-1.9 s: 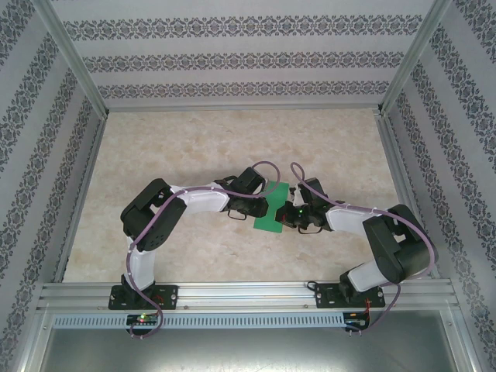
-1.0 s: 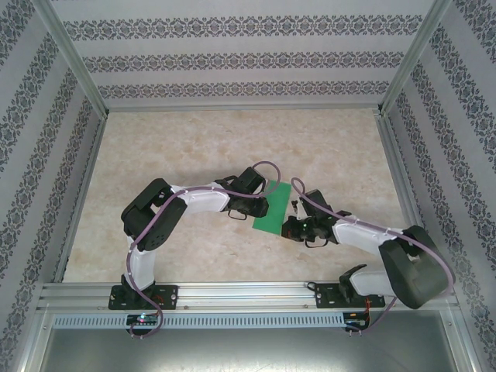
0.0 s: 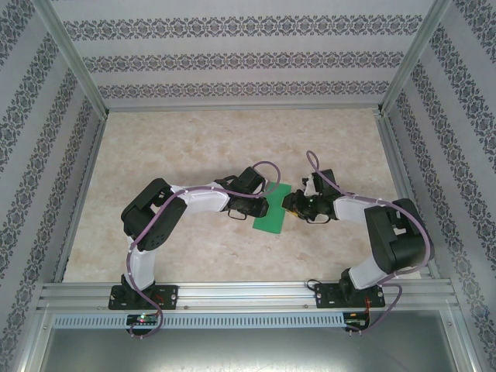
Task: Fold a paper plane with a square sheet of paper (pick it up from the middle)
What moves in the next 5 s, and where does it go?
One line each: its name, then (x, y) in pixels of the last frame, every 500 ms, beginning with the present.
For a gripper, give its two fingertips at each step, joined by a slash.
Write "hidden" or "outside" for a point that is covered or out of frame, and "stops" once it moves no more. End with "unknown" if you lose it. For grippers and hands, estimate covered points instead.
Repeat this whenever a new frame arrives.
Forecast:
green folded paper: (273, 208) (272, 207) (271, 207) (269, 206) (267, 196) (260, 178) (259, 175) (249, 184) (250, 192) (253, 201) (260, 202)
robot's left gripper: (259, 211)/(263, 213) (259, 212)/(263, 213) (259, 212)/(263, 213) (259, 212)/(265, 214) (243, 202)/(260, 206) (236, 203)/(250, 199) (242, 194)/(247, 192) (239, 202)/(239, 202) (242, 210)/(242, 210) (246, 215)/(247, 215) (249, 215)/(250, 215)
robot's right gripper: (282, 206)/(287, 209) (280, 203)/(285, 206) (276, 201)/(281, 205) (276, 201)/(276, 202) (272, 192)/(272, 192) (266, 174)/(266, 174) (263, 172)/(263, 172) (253, 180)/(253, 180) (251, 187)/(251, 187) (256, 199)/(256, 199) (263, 199)/(268, 202)

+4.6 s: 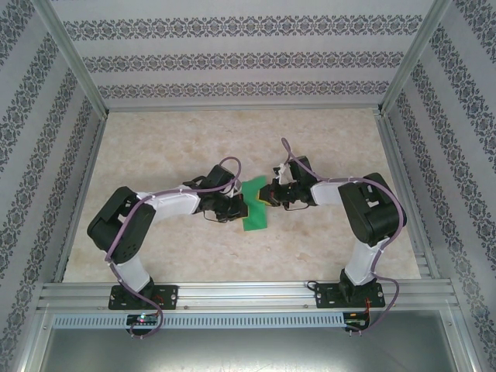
green folded paper: (254, 203) (261, 202) (268, 202) (268, 201) (268, 200) stops
robot's left gripper: (247, 216)/(248, 215) (250, 214)/(250, 214) (253, 214)/(254, 213) (255, 213)/(256, 213) (253, 214)/(256, 213) (252, 214)/(254, 213) (257, 208)/(258, 208) (267, 209)/(267, 208) (268, 210)/(269, 209) (268, 210)/(269, 209) (271, 206)/(271, 206)
robot's right gripper: (257, 198)/(257, 198) (265, 198)/(272, 201) (281, 194)/(287, 196) (279, 208)/(280, 208) (279, 206)/(280, 206) (279, 205)/(280, 205) (279, 205)/(280, 205) (278, 204)/(279, 204) (279, 200)/(280, 200) (281, 197)/(282, 198) (279, 195)/(280, 195)

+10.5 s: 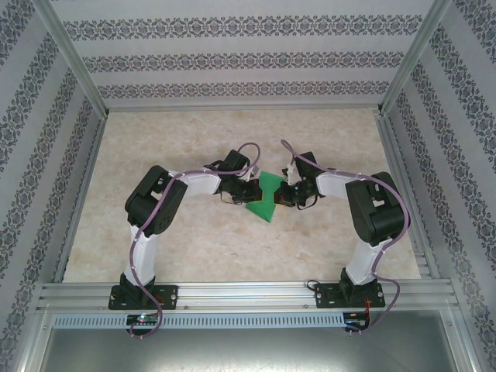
robot's right gripper: (275, 202)/(275, 202) (275, 202)/(275, 202) (266, 198)/(266, 198) (262, 209)/(262, 209) (262, 215)/(262, 215) (261, 220)/(261, 220) (262, 226)/(262, 226) (262, 229)/(262, 229) (261, 220)/(261, 220) (259, 228)/(259, 228) (265, 212)/(265, 212)

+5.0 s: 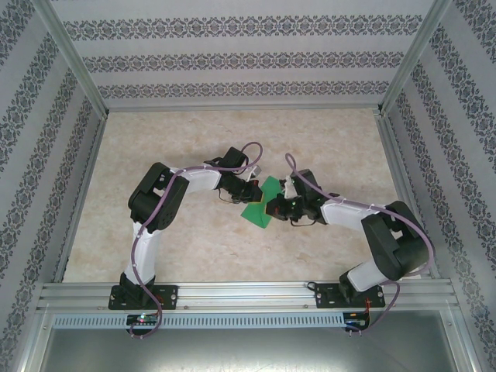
robot's left gripper: (261, 202)/(261, 202) (260, 201)/(261, 201) (260, 201)/(261, 201) (260, 201)/(261, 201) (260, 202)/(261, 201) (260, 201)/(261, 201) (260, 202)/(260, 202) (260, 202)/(260, 202) (258, 201)/(260, 201) (256, 200)/(258, 200) (242, 192)/(254, 190)
robot's right gripper: (265, 212)/(265, 212) (260, 202)/(260, 202) (266, 206)/(266, 206) (269, 207)/(269, 207) (271, 212)/(271, 212) (258, 215)/(258, 215) (267, 223)/(267, 223) (280, 200)/(281, 201) (274, 198)/(278, 200) (268, 200)/(273, 202) (262, 204)/(263, 205)

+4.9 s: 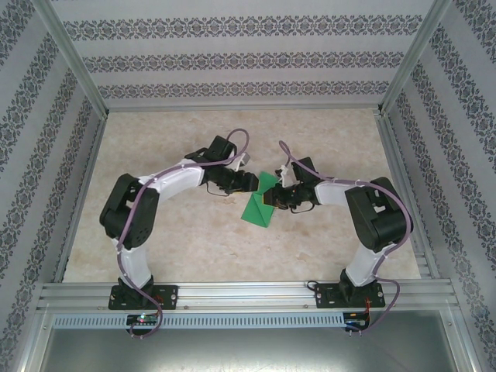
green folded paper: (263, 199) (261, 195) (255, 191) (257, 186) (260, 182) (262, 179) (264, 177) (262, 180) (262, 178) (264, 176) (265, 174)
robot's left gripper: (246, 191)/(257, 190) (242, 197)/(253, 193) (250, 180)/(258, 174) (255, 179)/(261, 172) (256, 179)/(261, 175) (257, 181)/(260, 178) (258, 180)/(259, 179) (258, 179)/(258, 179) (258, 177)/(259, 176) stops
robot's right gripper: (262, 202)/(264, 203) (260, 199)/(260, 199) (259, 188)/(259, 188) (260, 184)/(260, 184) (262, 182)/(262, 182) (262, 181)/(262, 181) (263, 181)/(263, 181) (271, 180)/(277, 185) (260, 190)/(266, 198) (261, 187)/(263, 192) (262, 187)/(263, 190)

